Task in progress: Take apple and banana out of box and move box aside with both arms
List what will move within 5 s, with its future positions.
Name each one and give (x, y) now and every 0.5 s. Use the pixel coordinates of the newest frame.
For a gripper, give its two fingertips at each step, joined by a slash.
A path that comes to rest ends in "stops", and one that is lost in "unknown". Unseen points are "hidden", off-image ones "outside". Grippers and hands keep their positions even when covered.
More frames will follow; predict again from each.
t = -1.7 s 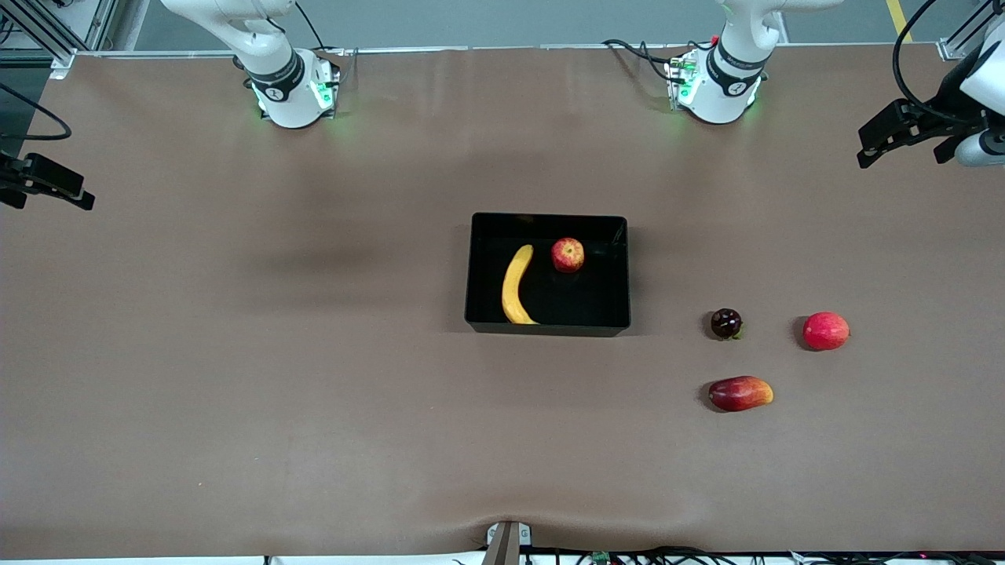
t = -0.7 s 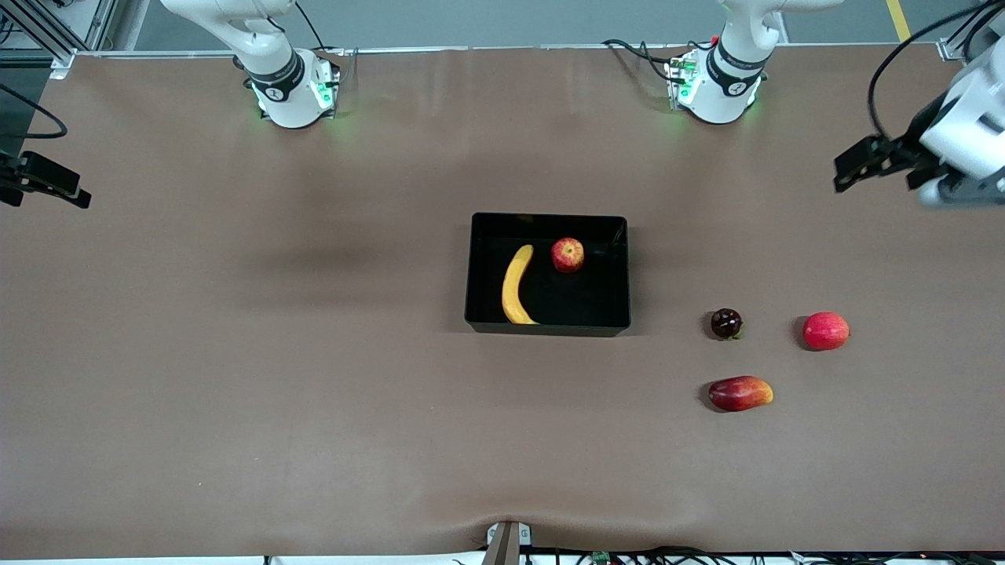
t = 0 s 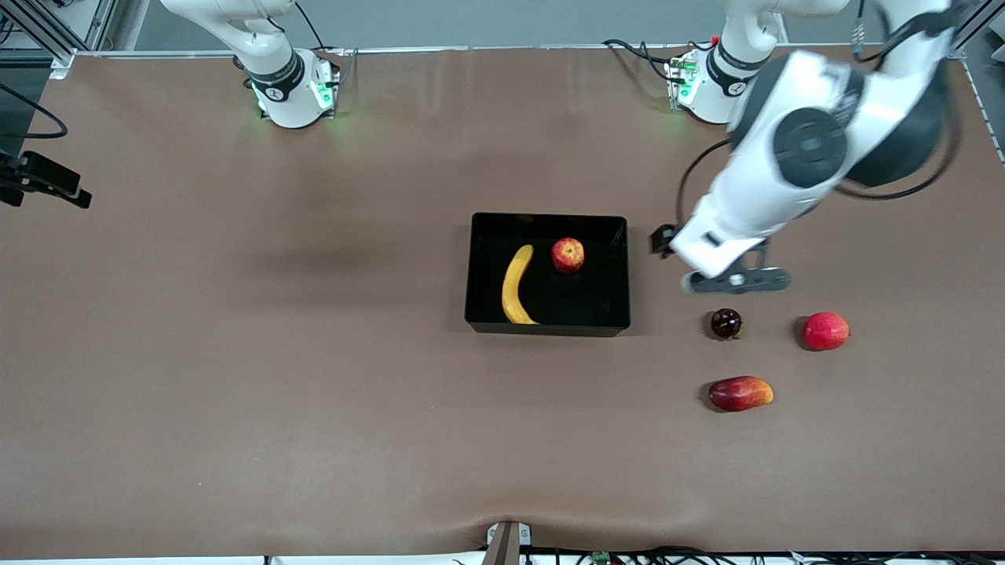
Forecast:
red-yellow apple: (568, 254) hidden hidden hidden hidden hidden hidden hidden (754, 317) (765, 331) (776, 344)
robot's left gripper: (664, 253)/(720, 251) (571, 256)/(620, 252) (567, 262)/(610, 258) (553, 269)/(594, 264) (548, 263)/(587, 257) (551, 257)/(580, 254) (557, 256)/(591, 253) (658, 286)/(697, 286) (759, 332)/(795, 329) (762, 348)/(795, 345) (759, 345)/(791, 341)

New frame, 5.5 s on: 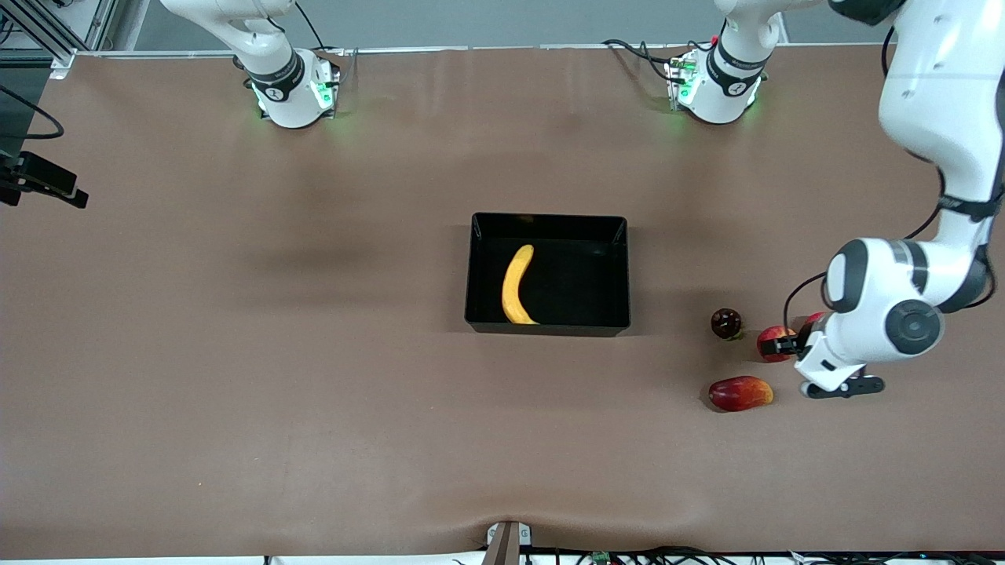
yellow banana: (517, 286) (517, 286) (517, 286) (517, 286) (517, 286) (523, 287) (531, 289) (604, 310) (703, 348) (785, 374) (795, 391)
robot's left gripper: (767, 348)/(811, 343) (730, 322)/(781, 323) (575, 280)/(622, 279) (507, 275)/(549, 277) (489, 278)/(529, 278) (497, 285)/(513, 284) (506, 281)/(523, 281) (573, 298)/(593, 298) (675, 328)/(695, 332) (765, 360)/(783, 366) (821, 382)/(837, 394)
robot's right gripper: (21, 200)/(83, 202) (20, 200)/(83, 202) (20, 200)/(83, 202) (21, 207)/(83, 209) (20, 207)/(83, 209) (40, 210)/(101, 210) (97, 206)/(149, 202) (168, 208)/(218, 207) (289, 217)/(339, 217) (377, 223)/(424, 226) (413, 254)/(457, 255)

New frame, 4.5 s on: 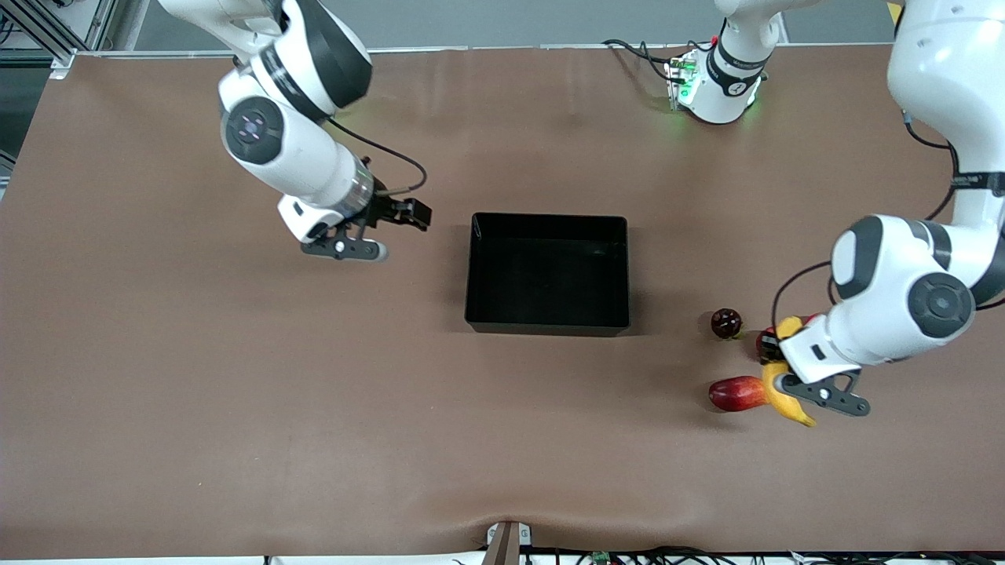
yellow banana: (785, 374) (794, 390) (804, 407) (812, 421) stops
black rectangular box: (548, 275) (548, 275) (548, 275) (547, 275) (537, 281) (528, 287) (485, 288) (406, 275) (343, 267) (260, 255) (231, 261)
robot's left gripper: (763, 359)/(782, 365) (819, 381)/(835, 393) (818, 403)/(832, 417) (808, 402)/(821, 416) (804, 396)/(826, 419) (817, 380)/(857, 417) (812, 354)/(864, 381) (791, 334)/(847, 350) (800, 320)/(861, 324) (830, 302)/(894, 303) (855, 271)/(923, 270)
robot's right gripper: (376, 222)/(422, 225) (412, 254)/(455, 254) (431, 268)/(470, 270) (460, 267)/(482, 268) (466, 271)/(470, 271) (464, 278)/(466, 278) (407, 278)/(410, 279) (310, 265)/(313, 265) (251, 261)/(254, 261) (166, 269)/(169, 269) (138, 277)/(140, 276)

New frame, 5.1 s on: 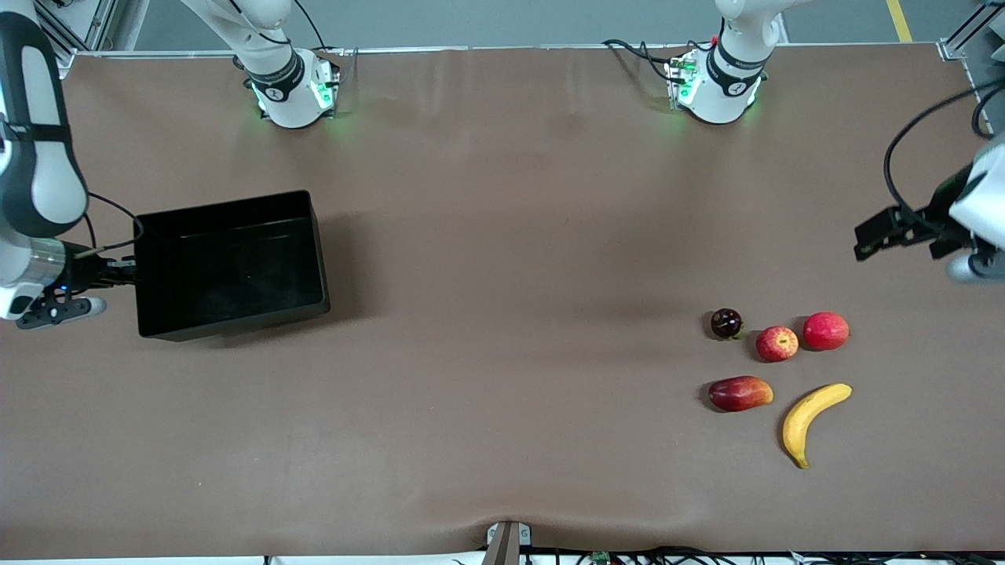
robot's left gripper: (860, 256)/(929, 254) (872, 199)/(941, 192) (882, 176)/(951, 166) (837, 172)/(906, 165) (841, 169)/(911, 162) (849, 170)/(918, 161) (861, 169)/(929, 159) (865, 169)/(933, 158) (868, 167)/(937, 157) (860, 172)/(929, 163) (860, 172)/(929, 163)
robot's right gripper: (144, 281)/(146, 280) (143, 281)/(146, 280) (142, 273)/(156, 271) (93, 258)/(130, 244) (67, 260)/(109, 234) (4, 238)/(61, 206) outside/(16, 144) outside/(40, 111) outside/(41, 109) outside/(48, 102) (16, 157)/(82, 151)

